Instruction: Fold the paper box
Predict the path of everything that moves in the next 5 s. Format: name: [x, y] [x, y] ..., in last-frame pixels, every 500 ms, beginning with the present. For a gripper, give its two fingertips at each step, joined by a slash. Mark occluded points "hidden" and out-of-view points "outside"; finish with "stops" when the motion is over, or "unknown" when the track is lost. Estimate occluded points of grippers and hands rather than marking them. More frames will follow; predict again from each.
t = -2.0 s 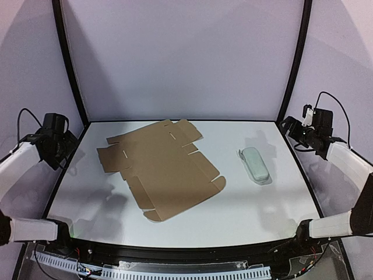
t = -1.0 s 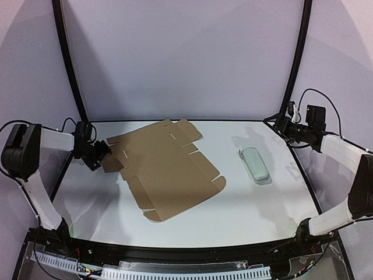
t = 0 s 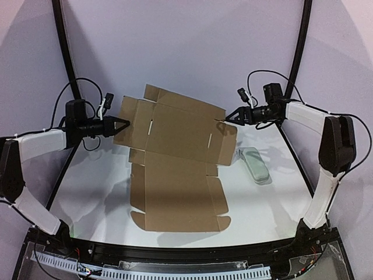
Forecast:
brown cardboard box blank: [177, 160] [175, 177] [175, 177] [176, 173] [179, 162] [181, 155] [182, 159] stops
left gripper: [130, 123]/[129, 124] [131, 130]/[130, 132] [130, 130]/[129, 131] [128, 125]/[128, 127] [126, 123]/[124, 127] [126, 131]/[121, 138] [134, 127]/[127, 135] [145, 104]/[135, 114] [158, 107]/[146, 116] [163, 111]/[152, 122] [160, 108]/[149, 122]
right gripper: [225, 118]/[226, 121] [213, 100]/[211, 114] [200, 110]/[199, 125] [195, 112]/[194, 120] [193, 115]/[192, 119] [190, 125]/[189, 129] [184, 129]/[183, 134] [181, 131]/[180, 135] [181, 131]/[180, 135] [180, 132]/[179, 136] [179, 135]/[177, 139]

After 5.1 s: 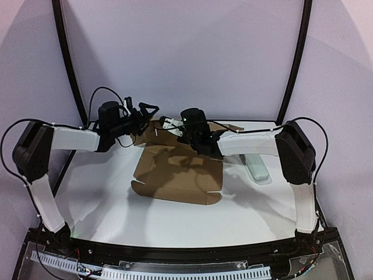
brown cardboard box blank: [183, 160] [181, 157] [177, 150] [172, 153] [171, 157] [172, 160] [176, 165] [181, 172] [177, 169] [184, 175] [186, 182]
left gripper: [159, 108]/[148, 122] [148, 109]/[137, 122] [142, 127]/[134, 136] [139, 132]/[132, 143] [138, 135]/[131, 146] [139, 138]/[132, 148] [145, 144]/[138, 154] [161, 156]/[154, 168] [159, 157]/[152, 172] [135, 143]/[131, 163] [103, 134]/[109, 149]
right gripper: [178, 136]/[177, 140] [180, 132]/[179, 136] [188, 116]/[187, 120] [189, 108]/[189, 112] [189, 106]/[189, 110] [189, 107]/[188, 110] [189, 110]/[189, 113] [191, 118]/[190, 121] [188, 122]/[187, 126] [188, 135]/[187, 139] [189, 140]/[188, 144]

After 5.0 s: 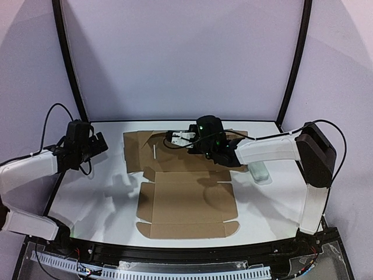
brown cardboard box blank: [186, 182] [181, 163] [185, 171] [190, 180] [192, 185] [195, 187] [194, 188] [193, 189] [190, 191] [189, 193] [186, 191]
left gripper: [102, 134]/[108, 149] [106, 123]/[112, 137] [123, 130]/[126, 142] [140, 136]/[140, 148] [147, 158]/[147, 162] [155, 160]/[155, 163] [158, 163]/[158, 165] [161, 162]/[160, 165] [158, 167]/[157, 170] [156, 165]/[155, 168] [152, 160]/[151, 164]
right gripper: [189, 141]/[188, 145] [188, 121]/[188, 124] [188, 127]/[188, 130] [189, 133]/[188, 137] [188, 137]/[188, 141] [189, 139]/[188, 143] [188, 140]/[187, 144] [187, 141]/[186, 145] [183, 145]/[183, 149] [182, 149]/[182, 153] [183, 149]/[184, 154]

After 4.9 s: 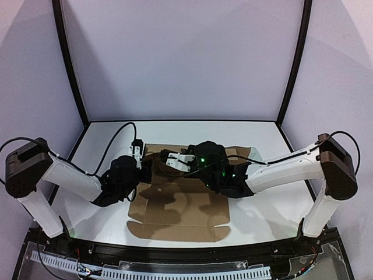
brown cardboard box blank: [186, 192] [189, 178] [192, 163] [189, 149] [187, 143] [192, 146] [193, 147] [191, 149] [184, 176] [184, 181] [186, 184]
left gripper: [152, 162]/[152, 165] [150, 151]/[151, 155] [149, 140]/[150, 144] [143, 133]/[143, 137] [141, 133]/[140, 135] [153, 138]/[152, 140] [158, 138]/[157, 140] [156, 137]/[156, 140] [152, 140]/[151, 141] [156, 139]/[155, 141] [161, 140]/[160, 142]
right gripper: [182, 150]/[182, 154] [193, 140]/[199, 153] [203, 130]/[215, 152] [226, 118]/[240, 141] [245, 110]/[254, 125] [240, 110]/[242, 116] [238, 109]/[237, 112] [239, 110]/[237, 113] [252, 99]/[243, 114] [230, 103]/[222, 117] [191, 112]/[186, 121]

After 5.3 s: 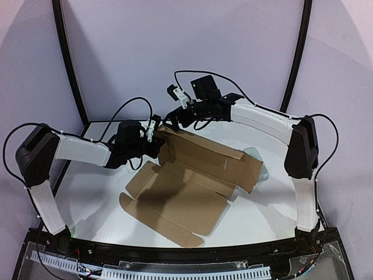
brown cardboard box blank: [188, 186] [188, 186] [189, 186] [189, 186] [188, 188] [182, 186] [171, 181] [167, 177] [165, 174] [166, 172] [168, 169]
left gripper: [165, 141]/[164, 143] [163, 145]/[162, 147] [162, 146]/[160, 148] [161, 146]/[160, 148] [162, 146]/[161, 149] [156, 144]/[156, 147] [145, 142]/[144, 145] [141, 139]/[140, 142] [139, 136]/[139, 139] [138, 136]/[137, 139] [136, 137]/[135, 140]
right gripper: [166, 118]/[163, 123] [163, 124]/[160, 129] [159, 127]/[157, 131] [157, 128]/[155, 132] [162, 127]/[160, 132] [186, 118]/[189, 128] [216, 123]/[228, 135] [206, 133]/[209, 140] [201, 134]/[199, 138] [197, 130]/[196, 134] [194, 123]/[193, 126]

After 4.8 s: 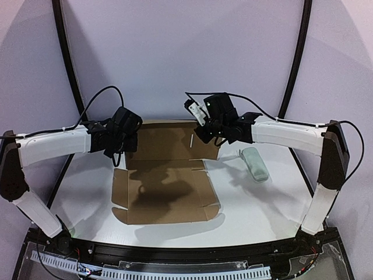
brown cardboard box blank: [167, 170] [171, 165] [173, 156] [174, 147] [180, 131] [181, 124] [181, 123] [181, 124] [179, 127] [178, 131] [177, 133]
left gripper: [137, 136]/[136, 139] [134, 136]/[134, 139] [131, 131]/[131, 134] [126, 125]/[127, 128] [132, 118]/[131, 120] [134, 114]/[133, 116] [134, 114]/[134, 116] [135, 115]/[134, 118] [133, 117]/[133, 120] [132, 120]/[131, 122] [132, 123]/[132, 125]
right gripper: [195, 127]/[194, 131] [191, 114]/[191, 118] [210, 107]/[211, 111] [233, 101]/[234, 105] [235, 114]/[239, 124] [230, 110]/[232, 124] [226, 104]/[224, 116] [220, 102]/[217, 110] [211, 103]/[210, 109] [205, 106]/[206, 109] [212, 108]/[212, 111]

